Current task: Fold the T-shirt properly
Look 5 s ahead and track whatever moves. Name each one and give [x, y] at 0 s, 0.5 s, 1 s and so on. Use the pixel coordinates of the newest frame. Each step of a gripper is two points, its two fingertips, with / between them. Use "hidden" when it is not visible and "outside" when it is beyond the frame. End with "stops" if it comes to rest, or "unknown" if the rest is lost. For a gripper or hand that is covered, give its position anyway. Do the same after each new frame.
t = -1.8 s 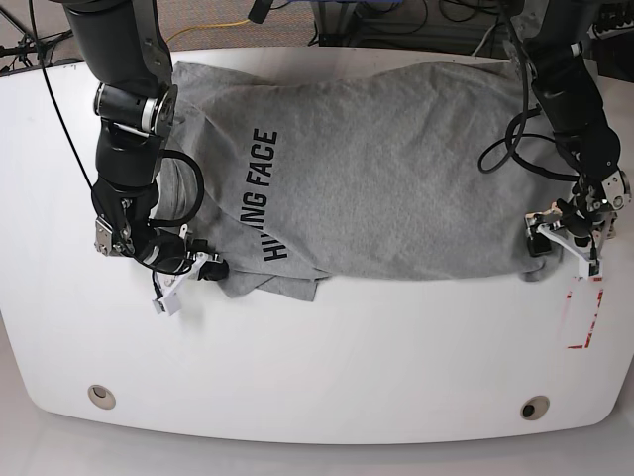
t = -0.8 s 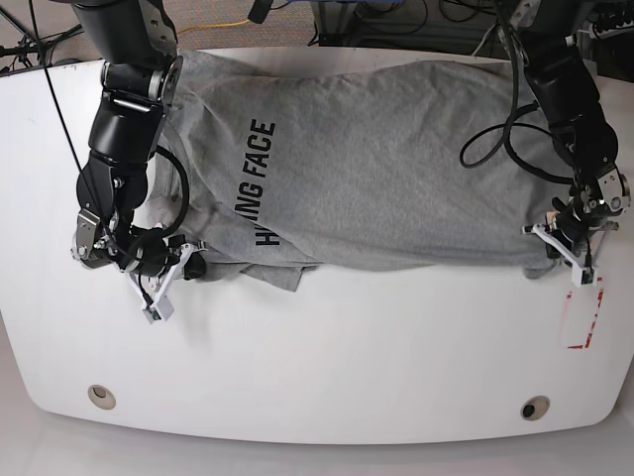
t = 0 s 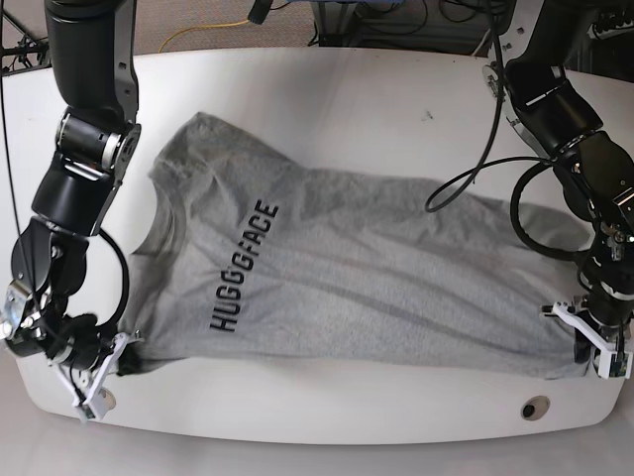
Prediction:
gray T-shirt: [341, 264] [341, 393] [365, 421] [319, 311] [326, 273] [336, 238] [347, 212] [349, 207] [357, 200] [359, 195] [359, 192]
robot's left gripper: [587, 366]/[585, 366] outside outside [573, 350]/[571, 350] [540, 245]/[538, 244] [555, 192]/[553, 191] [573, 151]/[566, 149] [610, 134]/[581, 130] [616, 142]/[590, 139] [579, 118]/[555, 110] [577, 110]/[555, 99]
robot's right gripper: [135, 368]/[133, 369] outside outside [90, 324]/[89, 324] [108, 227]/[106, 227] [128, 180]/[127, 181] [138, 159]/[136, 159] [138, 155]/[137, 155] [141, 159]/[140, 159] [146, 161]/[144, 161] [145, 168]/[144, 168]

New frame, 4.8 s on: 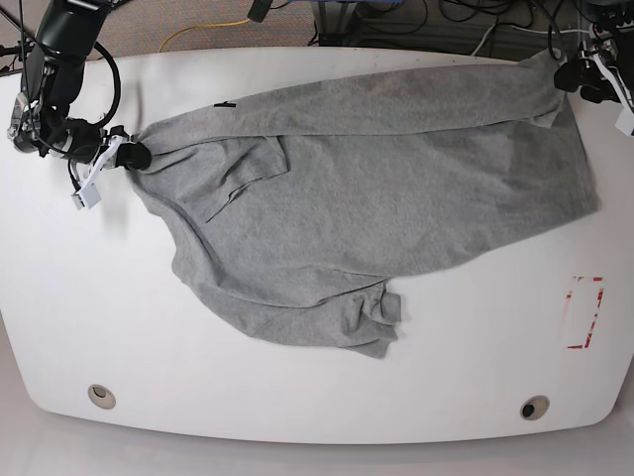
robot's left gripper: [582, 106]/[559, 96] [573, 124]/[549, 115] [554, 117]/[528, 107] [554, 113]/[549, 111] [592, 105]/[580, 102] [608, 120]/[588, 114] [603, 143]/[583, 135] [571, 100]/[550, 93] [572, 106]/[551, 99] [572, 121]/[550, 116] [574, 120]/[553, 115]
robot's right gripper: [144, 168]/[143, 168] [153, 165]/[152, 165] [160, 165]/[158, 165] [160, 164]/[158, 164] [160, 164]/[158, 164] [152, 164]/[151, 165] [157, 173]/[144, 176] [164, 193]/[148, 198] [192, 207]/[168, 214] [209, 199]/[191, 205] [211, 209]/[210, 210]

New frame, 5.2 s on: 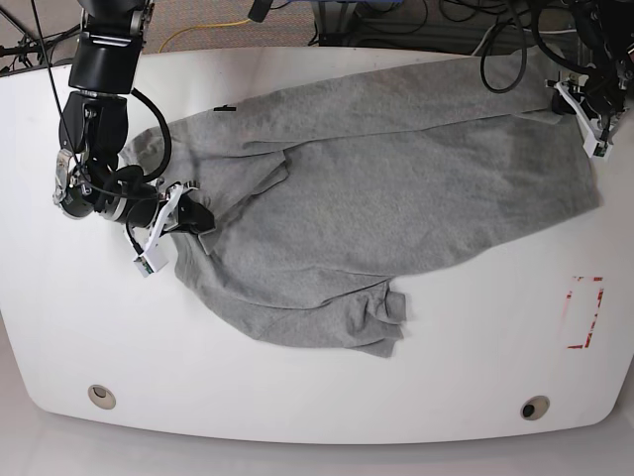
gray T-shirt: [363, 189] [363, 192] [363, 192] [364, 192] [365, 192] [365, 192] [365, 192] [360, 191] [347, 191] [331, 192] [328, 184]
robot's left gripper: [579, 122]/[558, 116] [579, 114]/[558, 109] [579, 114]/[558, 108] [583, 121]/[561, 114] [593, 112]/[570, 104] [629, 116]/[606, 112] [607, 89]/[585, 85] [560, 110]/[537, 105] [558, 147]/[536, 140] [552, 157]/[531, 148] [561, 148]/[540, 138]
robot's right gripper: [209, 231]/[208, 231] [207, 249]/[206, 249] [204, 265]/[204, 266] [197, 258]/[170, 265] [155, 206]/[125, 214] [157, 172]/[126, 180] [158, 177]/[152, 178] [156, 160]/[153, 161] [138, 140]/[135, 140] [130, 112]/[127, 112] [133, 101]/[131, 102]

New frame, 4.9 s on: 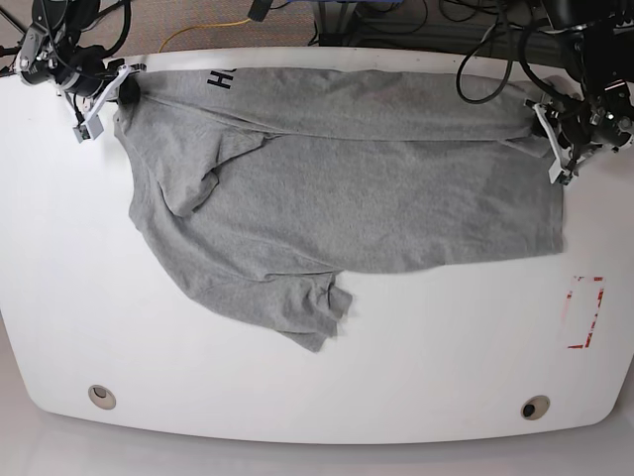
robot's left gripper: [558, 147]/[537, 137] [570, 179]/[548, 166] [570, 177]/[548, 165] [569, 173]/[547, 160] [570, 173]/[548, 160] [570, 173]/[548, 160] [570, 173]/[548, 160] [570, 175]/[548, 162] [594, 185]/[571, 175] outside/[626, 207] [626, 230]/[588, 230]
robot's right gripper: [133, 102]/[131, 102] [127, 103]/[100, 106] [131, 143]/[104, 146] [171, 177]/[163, 180] [204, 175]/[196, 178] [192, 211]/[184, 214] [170, 220]/[162, 222] [163, 257]/[140, 262] [173, 288]/[150, 287] [199, 287]/[178, 285] [198, 284]/[191, 284]

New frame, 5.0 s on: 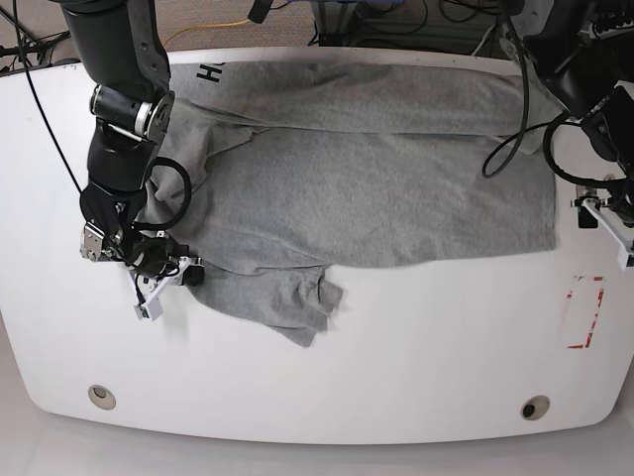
gray T-shirt: [322, 180] [322, 180] [322, 180] [324, 183] [329, 190] [332, 179] [328, 158] [325, 145] stops
robot's left gripper: [626, 230]/[588, 230] [581, 236]/[547, 239] [552, 254]/[519, 256] [533, 254]/[532, 254] [554, 271]/[553, 271] [570, 252]/[569, 252] [562, 191]/[561, 190] [560, 158]/[559, 158] [579, 172]/[550, 160] [586, 187]/[556, 175] [589, 183]/[559, 171]
robot's right gripper: [198, 284]/[191, 284] [197, 284]/[190, 283] [197, 284]/[190, 283] [194, 282]/[192, 282] [161, 293]/[159, 293] [144, 258]/[141, 259] [133, 203]/[130, 204] [150, 164]/[133, 167] [154, 191]/[117, 195] [204, 233]/[170, 242] [229, 237]/[199, 243]

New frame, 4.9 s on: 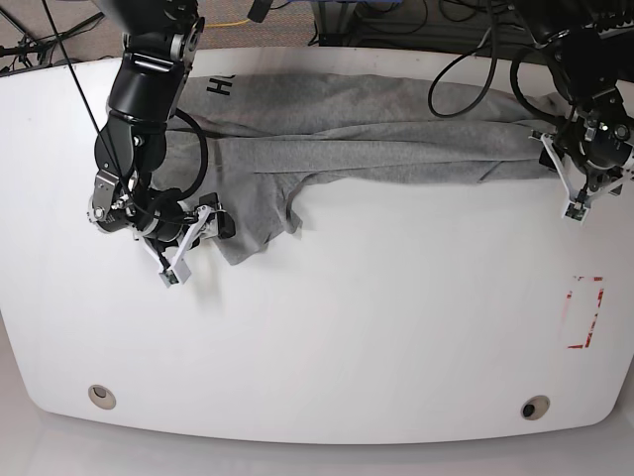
gray T-shirt: [324, 142] [324, 142] [325, 141] [324, 140] [327, 136] [326, 131] [326, 130] [326, 130] [325, 145] [325, 160] [328, 165]
robot's left gripper: [585, 186]/[555, 174] [590, 180]/[559, 168] [589, 180]/[559, 169] [589, 180]/[559, 168] [588, 179]/[558, 168] [581, 178]/[551, 165] [576, 179]/[546, 166] [553, 161]/[523, 148] [543, 143]/[514, 131] [551, 164]/[523, 159] [570, 159]/[540, 153]
robot's right gripper: [228, 241]/[198, 249] [233, 243]/[204, 248] [247, 241]/[230, 245] [230, 232]/[229, 233] [178, 212]/[177, 212] [161, 156]/[160, 157] [155, 142]/[140, 146] [170, 156]/[144, 163] [188, 158]/[179, 158] [186, 184]/[179, 184] [190, 186]/[183, 185]

